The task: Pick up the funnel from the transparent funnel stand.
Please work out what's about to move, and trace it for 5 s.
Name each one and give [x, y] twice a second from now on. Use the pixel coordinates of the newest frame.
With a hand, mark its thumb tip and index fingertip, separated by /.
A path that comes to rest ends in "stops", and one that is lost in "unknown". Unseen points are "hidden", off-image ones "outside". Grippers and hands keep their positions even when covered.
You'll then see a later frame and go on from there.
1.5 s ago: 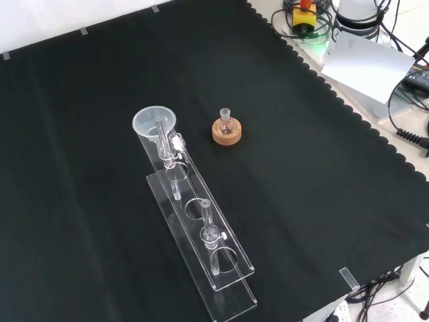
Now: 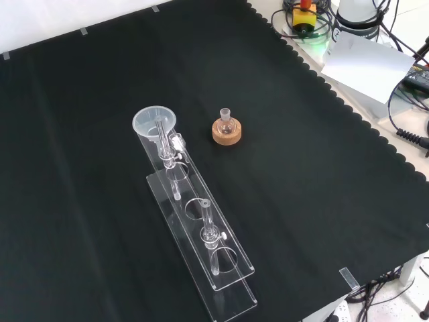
five-fingered robot hand: outside outside [186, 43]/[134, 40] [181, 73]/[125, 72] [188, 91]/[126, 94] [192, 103]/[128, 110] [191, 114]/[126, 122] [190, 120]/[124, 129] [187, 123]/[122, 132] [186, 128]/[122, 137] [186, 128]/[123, 138]

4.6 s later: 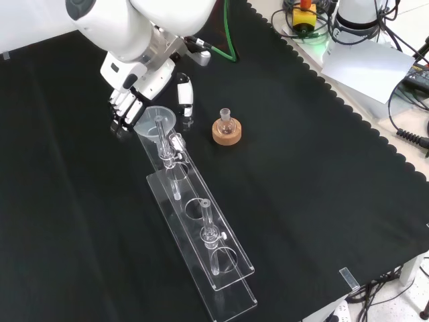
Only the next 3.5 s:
translucent plastic funnel: [155, 128] [155, 128] [158, 124] [157, 102] [168, 73] [189, 54] [210, 48] [222, 44]
five-fingered robot hand: [186, 129]/[122, 138] [186, 128]/[123, 138] [184, 124]/[128, 131] [184, 105]/[125, 107] [195, 78]/[134, 77] [216, 59]/[157, 56] [236, 52]/[179, 49] [247, 48]/[193, 45]

